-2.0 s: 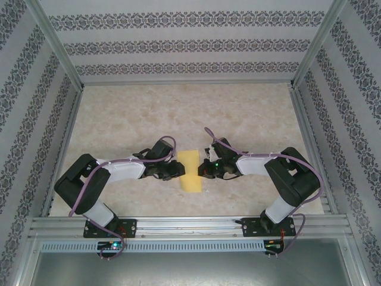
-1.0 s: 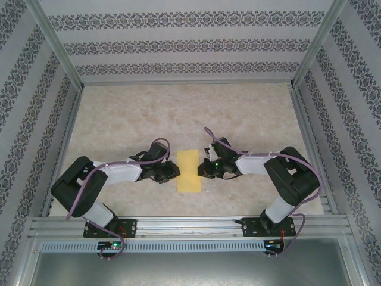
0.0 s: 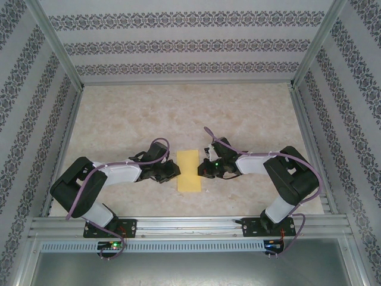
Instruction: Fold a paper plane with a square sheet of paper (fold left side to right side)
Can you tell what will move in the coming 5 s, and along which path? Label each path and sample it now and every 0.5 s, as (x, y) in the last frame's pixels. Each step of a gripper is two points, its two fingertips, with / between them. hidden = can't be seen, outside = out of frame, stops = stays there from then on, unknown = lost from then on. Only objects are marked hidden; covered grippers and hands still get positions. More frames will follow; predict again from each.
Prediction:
robot's left gripper: (177, 175)/(179, 174) (178, 174)/(179, 174) (179, 174)/(179, 174) (180, 172)/(180, 172) (180, 172)/(180, 172) (181, 173)/(181, 173) (173, 163)/(177, 161) (183, 163)/(184, 163) (188, 163)/(188, 163) stops
robot's right gripper: (198, 174)/(198, 174) (198, 174)/(198, 174) (199, 173)/(201, 173) (193, 189)/(201, 181) (187, 194)/(196, 179) (183, 186)/(186, 182) (189, 183)/(189, 183) (189, 185)/(189, 185) (190, 183)/(190, 183) (195, 179)/(195, 179) (196, 179)/(196, 179)

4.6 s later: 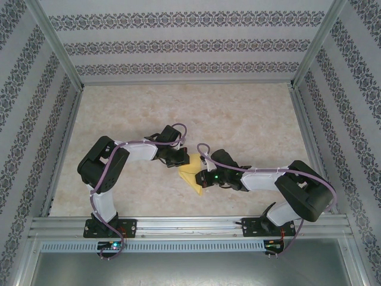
robot's left gripper: (188, 164)/(188, 164) (188, 164)/(188, 164) (188, 164)/(188, 164) (188, 164)/(188, 164) (188, 164)/(188, 164) (188, 164)/(188, 164) (187, 163)/(189, 163) (182, 162)/(183, 162) (188, 173)/(189, 173) (189, 177)/(190, 177) (188, 178)/(188, 178)

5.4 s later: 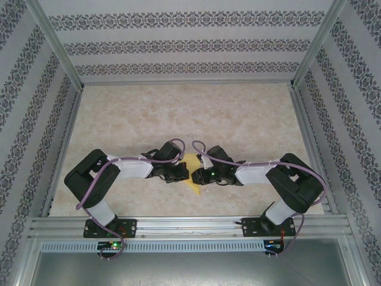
robot's right gripper: (192, 179)/(195, 178) (196, 168)/(201, 168) (193, 189)/(193, 189) (194, 190)/(194, 190) (195, 191)/(195, 191) (195, 192)/(195, 192) (196, 194)/(196, 194) (200, 195)/(200, 195) (193, 188)/(193, 188) (197, 189)/(197, 189) (197, 189)/(197, 189)

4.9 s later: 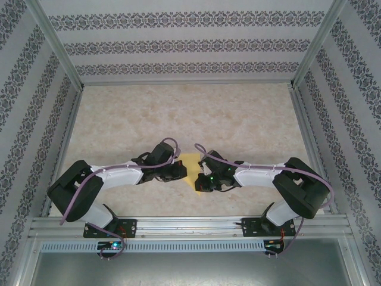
robot's left gripper: (187, 174)/(187, 174) (192, 180)/(192, 180) (192, 180)/(192, 180) (190, 178)/(190, 178) (178, 167)/(178, 167) (178, 161)/(178, 161) (188, 178)/(188, 178) stops
robot's right gripper: (197, 189)/(197, 189) (197, 189)/(197, 189) (197, 189)/(197, 189) (198, 189)/(198, 189) (198, 189)/(198, 189) (198, 189)/(198, 189) (198, 189)/(198, 189) (200, 187)/(200, 187) (195, 185)/(195, 185) stops

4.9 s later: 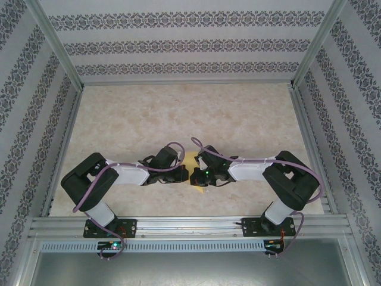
robot's left gripper: (188, 177)/(188, 177) (189, 177)/(189, 177) (190, 176)/(190, 176) (179, 154)/(186, 153) (161, 158)/(170, 156) (159, 159)/(169, 157) (165, 159)/(174, 155) (181, 159)/(185, 156) (186, 154)/(186, 154) stops
robot's right gripper: (191, 184)/(191, 184) (199, 190)/(199, 190) (213, 188)/(214, 189) (204, 173)/(211, 171) (197, 172)/(203, 170) (196, 172)/(198, 171) (200, 169)/(200, 169) (201, 169)/(201, 169) (205, 166)/(211, 165) (199, 183)/(208, 177) (195, 182)/(203, 176)

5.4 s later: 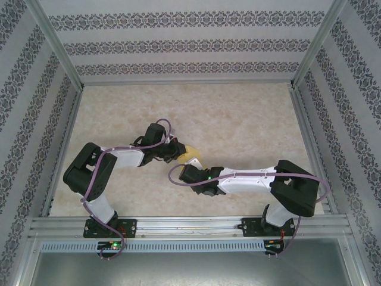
robot's left gripper: (187, 152)/(187, 152) (185, 153)/(187, 152) (163, 148)/(167, 145) (163, 162)/(167, 159) (171, 169)/(176, 167) (181, 170)/(186, 168) stops
robot's right gripper: (197, 181)/(204, 176) (201, 178)/(201, 178) (199, 180)/(199, 180) (194, 183)/(194, 183) (191, 184)/(191, 184) (191, 185)/(191, 185) (191, 185)/(191, 185) (190, 185)/(191, 185) (191, 174)/(196, 175) (191, 176)/(195, 177) (189, 176)/(190, 176)

